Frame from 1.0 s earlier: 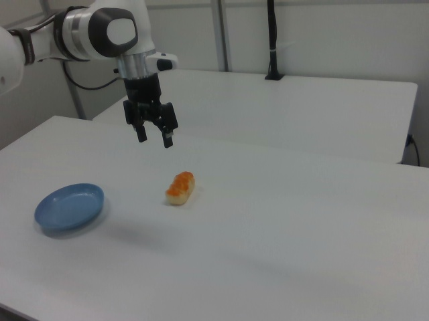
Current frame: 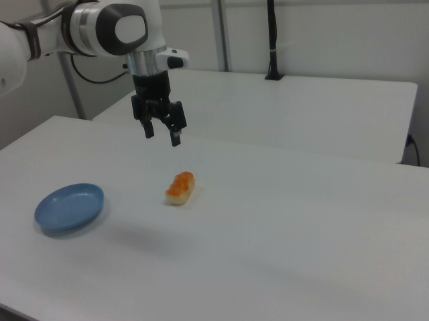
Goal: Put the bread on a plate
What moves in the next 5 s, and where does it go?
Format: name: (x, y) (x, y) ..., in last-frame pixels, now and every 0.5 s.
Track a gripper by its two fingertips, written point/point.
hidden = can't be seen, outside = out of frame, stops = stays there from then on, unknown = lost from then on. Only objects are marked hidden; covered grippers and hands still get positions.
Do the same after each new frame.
orange-topped bread roll: (180, 188) (180, 188) (180, 188) (180, 188) (180, 188) (180, 188) (180, 184) (158, 153) (119, 137) (77, 144) (66, 160)
gripper: (175, 145)/(151, 138) (174, 145)/(150, 139) (178, 151)/(154, 145) (178, 159)/(154, 154) (186, 174)/(162, 170) (190, 188)/(166, 184) (185, 198)/(174, 196) (172, 163)/(163, 162) (114, 134)/(105, 132) (72, 145)/(63, 143) (69, 192)/(59, 191)

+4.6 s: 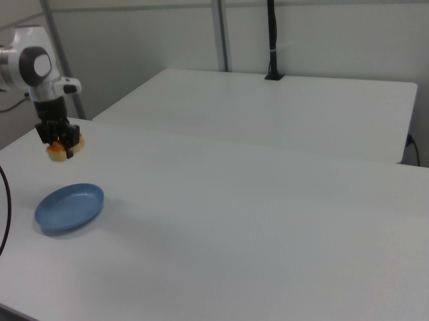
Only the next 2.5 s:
orange-topped bread roll: (65, 146) (66, 165) (67, 184) (67, 195) stops
gripper: (70, 158)/(61, 156) (68, 200)/(56, 199) (76, 197)/(55, 194) (95, 163)/(75, 158) (133, 143)/(112, 138) (165, 146)/(142, 140)

